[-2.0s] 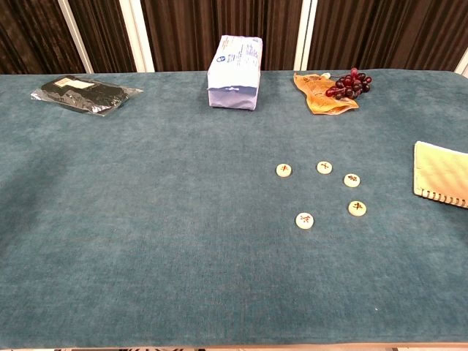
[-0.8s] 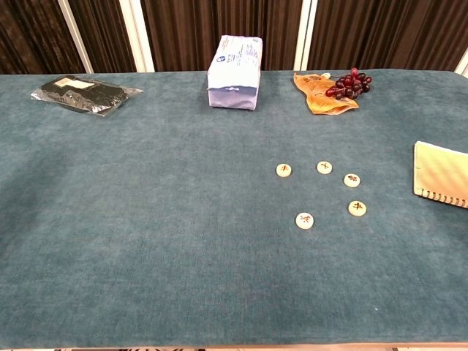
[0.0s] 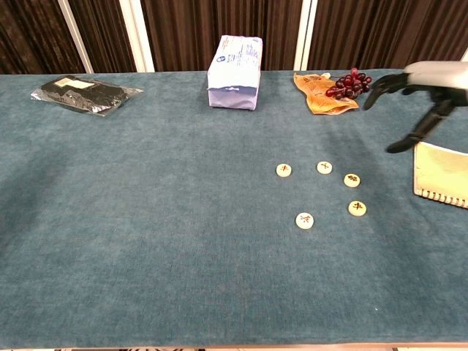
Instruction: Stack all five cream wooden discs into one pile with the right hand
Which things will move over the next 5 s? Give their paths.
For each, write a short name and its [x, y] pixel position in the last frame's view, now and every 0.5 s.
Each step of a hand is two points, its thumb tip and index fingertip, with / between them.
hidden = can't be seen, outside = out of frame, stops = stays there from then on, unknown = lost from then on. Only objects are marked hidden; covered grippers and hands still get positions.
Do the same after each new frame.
cream wooden disc with red character: [325, 167] [325, 167] [325, 167] [325, 167] [325, 167] [325, 166] [325, 167] [325, 167] [325, 167] [323, 161] [344, 160]
right robot hand: [388, 150]/[365, 108] [344, 160]/[332, 134] [331, 166]/[325, 144] [328, 171]/[324, 152] [326, 170]/[324, 156] [325, 172]/[324, 159] [323, 171]/[321, 159] [324, 171]/[323, 159] [325, 173]/[324, 160] [324, 167]/[322, 154] [346, 167]/[341, 153]

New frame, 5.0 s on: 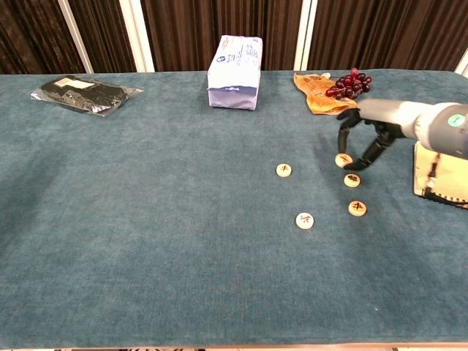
cream wooden disc with red character: [344, 160] [360, 177] [358, 177] [354, 176] stops
right robot hand: [346, 167]/[341, 153] [361, 184]/[358, 170] [359, 184]/[357, 170] [355, 182]/[353, 168] [353, 182]/[351, 169] stops

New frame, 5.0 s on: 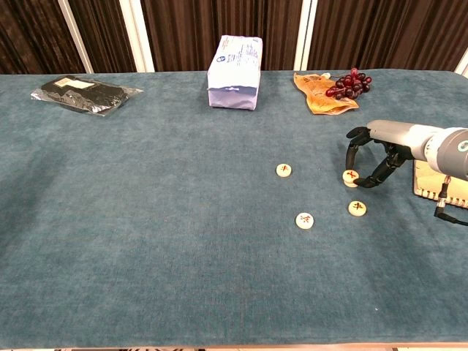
right robot hand: [355, 181]/[349, 169] [352, 179]/[345, 168] [350, 183]/[342, 172] [350, 183]/[343, 171] [342, 178]/[331, 161] [309, 166]/[299, 147] [290, 170]/[282, 154] [290, 174]/[283, 161] [289, 176]/[283, 164] [287, 177]/[282, 164] [285, 179]/[282, 166]

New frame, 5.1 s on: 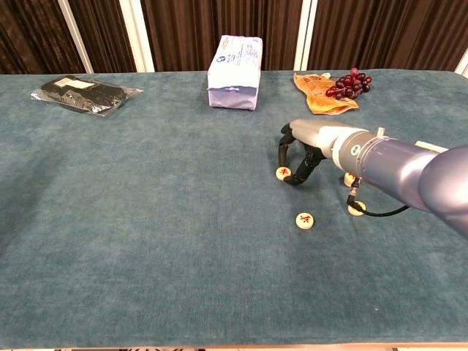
cream wooden disc with red character: [283, 173] [282, 175] [285, 168] [313, 159] [350, 164] [357, 172] [355, 174] stops
right robot hand: [285, 179]/[282, 166] [284, 180]/[281, 167] [287, 174]/[284, 161] [316, 165]/[312, 151] [353, 171]/[348, 157] [360, 178]/[355, 164] [358, 181]/[354, 167] stops

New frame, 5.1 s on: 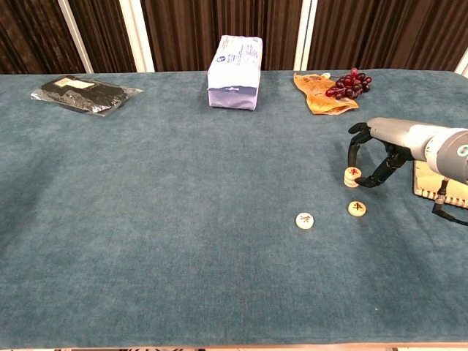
right robot hand: [356, 180]/[351, 166] [360, 177]/[351, 159] [376, 178]/[360, 152] [393, 187]/[371, 155] [387, 200]/[364, 166] [374, 212]/[350, 178] [371, 216]/[350, 189] [369, 218]/[354, 199] [367, 219]/[353, 201] stops

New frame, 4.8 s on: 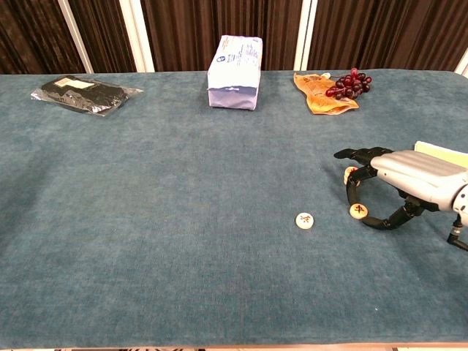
cream wooden disc with black character: [358, 211] [358, 207] [361, 195] [358, 161] [352, 164] [356, 165] [357, 167] stops
right robot hand: [363, 219]/[353, 203] [363, 215]/[354, 198] [364, 203]/[355, 186] [362, 169]/[352, 154] [356, 171]/[347, 157] [360, 172]/[351, 159] [361, 174]/[352, 161] stops

